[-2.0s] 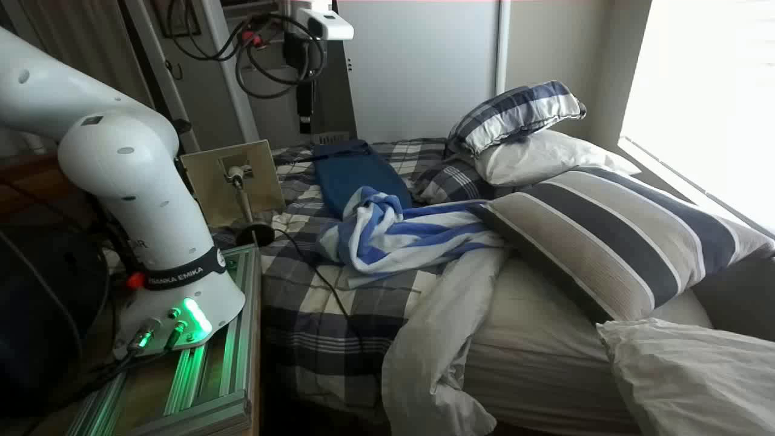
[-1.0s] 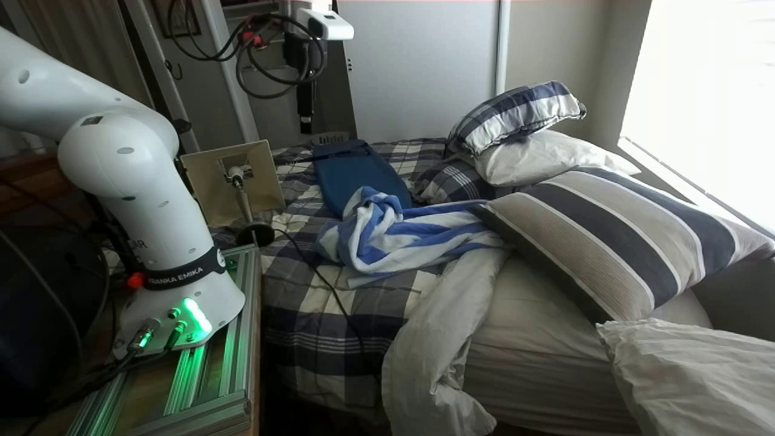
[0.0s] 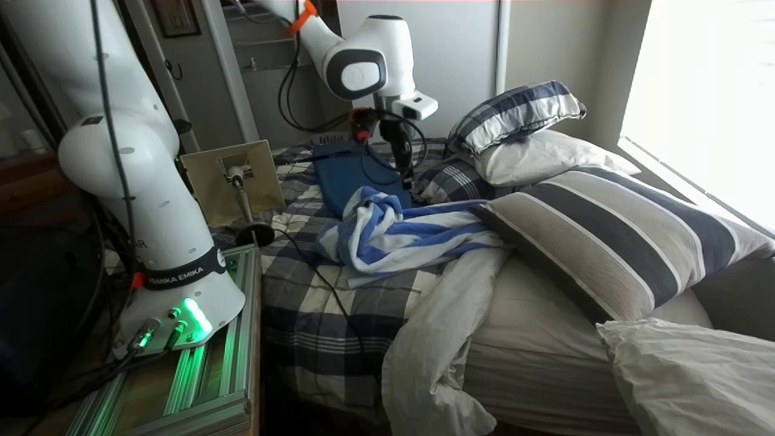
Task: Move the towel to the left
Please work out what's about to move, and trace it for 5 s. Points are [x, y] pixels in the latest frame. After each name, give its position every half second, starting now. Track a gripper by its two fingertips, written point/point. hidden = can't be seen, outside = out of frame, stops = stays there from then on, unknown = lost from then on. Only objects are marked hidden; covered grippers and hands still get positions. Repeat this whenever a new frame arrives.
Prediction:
blue and white striped towel: [400, 234] [400, 234] [400, 234] [400, 234] [400, 234] [400, 234] [399, 233] [396, 231] [393, 224] [390, 211] [385, 201]
gripper: [407, 188]/[401, 171] [444, 214]/[433, 197] [448, 213]/[437, 196] [454, 221]/[443, 204] [474, 239]/[463, 221] [483, 247]/[473, 233] [478, 242]/[475, 237] [454, 234]/[453, 232] [401, 219]/[401, 218] [369, 196]/[368, 195] [355, 154]/[353, 153]

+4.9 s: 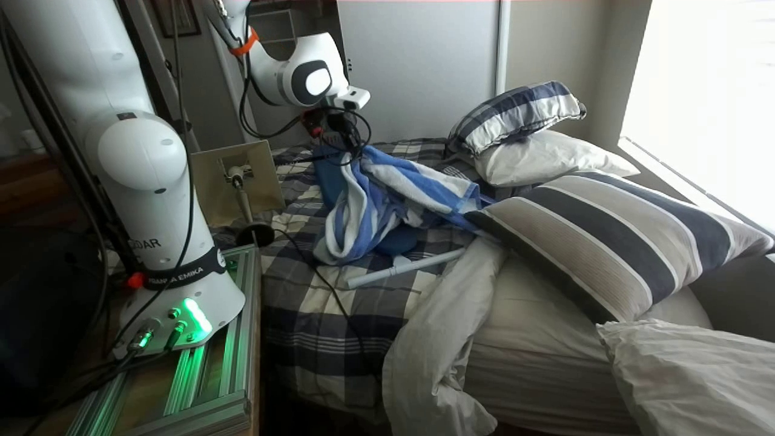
blue and white striped towel: [387, 202] [377, 196] [374, 194] [353, 192] [339, 178] [349, 191] [356, 204] [361, 207] stops
gripper: [359, 165]/[358, 163] [339, 132]/[337, 131] [336, 129]/[334, 128] [309, 124]/[306, 123] [313, 97]/[310, 96] [337, 130]/[335, 129] [354, 170]/[352, 170] [388, 167]/[385, 167] [390, 178]/[387, 177] [382, 171]/[371, 168] [368, 141]/[353, 140]

